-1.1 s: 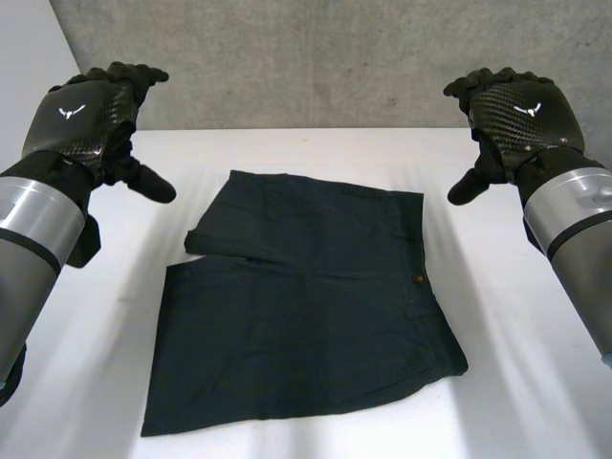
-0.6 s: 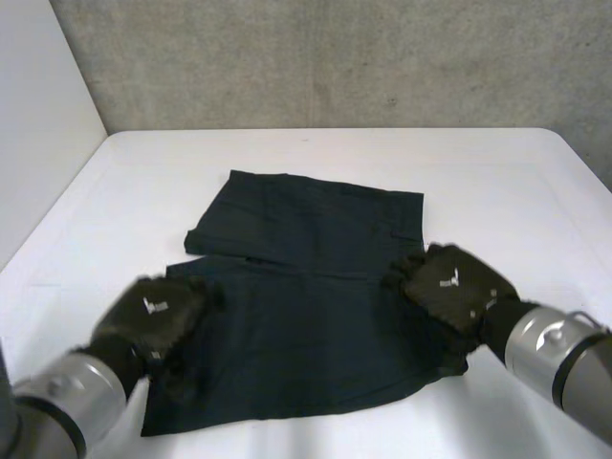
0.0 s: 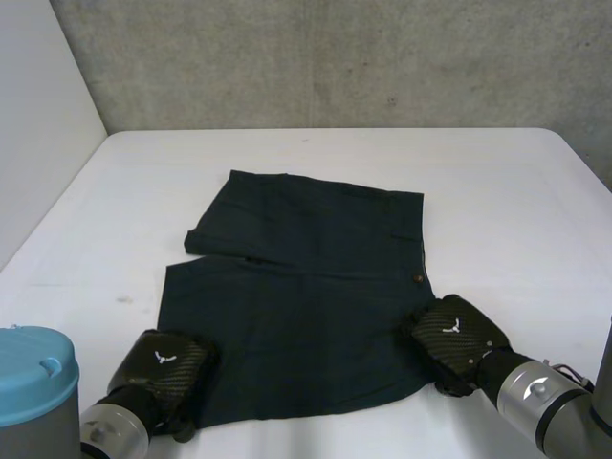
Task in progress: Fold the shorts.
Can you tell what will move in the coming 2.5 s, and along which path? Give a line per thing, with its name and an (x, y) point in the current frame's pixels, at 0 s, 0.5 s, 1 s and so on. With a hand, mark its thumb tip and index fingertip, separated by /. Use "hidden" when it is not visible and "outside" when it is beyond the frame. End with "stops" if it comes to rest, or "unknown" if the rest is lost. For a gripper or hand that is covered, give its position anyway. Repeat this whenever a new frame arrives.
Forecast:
dark green shorts: (296, 304) (295, 303) (294, 301) (298, 292) (311, 275) (316, 301)
left robot hand: (185, 436)/(212, 361) (184, 440)/(203, 389) (183, 437)/(199, 399) (165, 406)/(183, 373) (122, 346)/(143, 317) (191, 277)/(214, 247)
right robot hand: (440, 386)/(402, 331) (433, 363)/(413, 337) (430, 352)/(414, 328) (441, 344)/(425, 321) (468, 335)/(447, 309) (473, 302)/(451, 278)

